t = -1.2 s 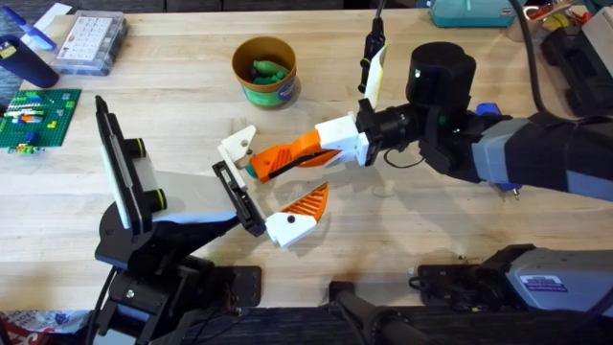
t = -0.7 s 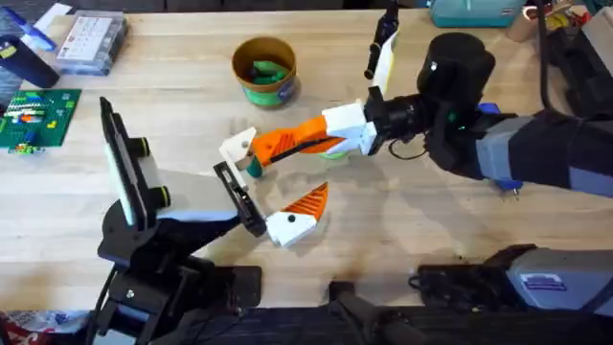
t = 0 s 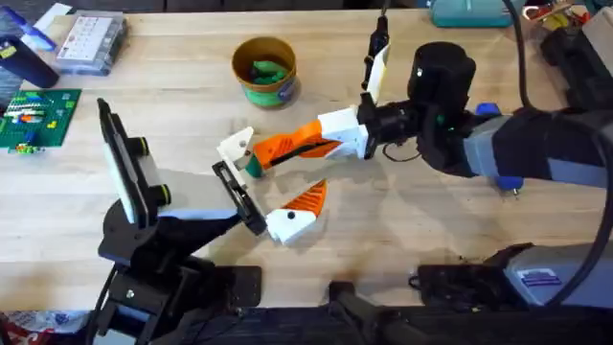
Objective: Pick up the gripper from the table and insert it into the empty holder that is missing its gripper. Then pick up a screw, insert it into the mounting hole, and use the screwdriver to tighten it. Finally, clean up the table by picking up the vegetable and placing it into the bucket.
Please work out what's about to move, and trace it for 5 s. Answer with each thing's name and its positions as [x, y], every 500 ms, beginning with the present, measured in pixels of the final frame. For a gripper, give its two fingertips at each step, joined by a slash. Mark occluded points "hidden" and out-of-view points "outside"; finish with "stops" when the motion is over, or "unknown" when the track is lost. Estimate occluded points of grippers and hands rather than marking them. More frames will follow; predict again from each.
orange gripper finger with black pad: [296, 151] [288, 142] [282, 141] [262, 138] [262, 137] [266, 140] [269, 142] [272, 143] [273, 142] [273, 140] [268, 139]
robot's left gripper: [291, 139]/[325, 182] [289, 137]/[324, 179] [289, 138]/[324, 179] [279, 132]/[317, 168] [278, 131]/[316, 167] [286, 136]/[322, 176] [292, 140]/[326, 183] [292, 140]/[326, 183] [292, 140]/[326, 183] [292, 140]/[326, 183] [285, 136]/[321, 175]
robot's right gripper: [295, 144]/[295, 144] [286, 135]/[286, 135] [280, 134]/[280, 134] [253, 133]/[253, 133] [251, 133]/[252, 133] [243, 139]/[249, 148] [241, 122]/[256, 149] [254, 111]/[267, 138] [270, 126]/[274, 136] [273, 134]/[273, 134] [263, 133]/[263, 133]

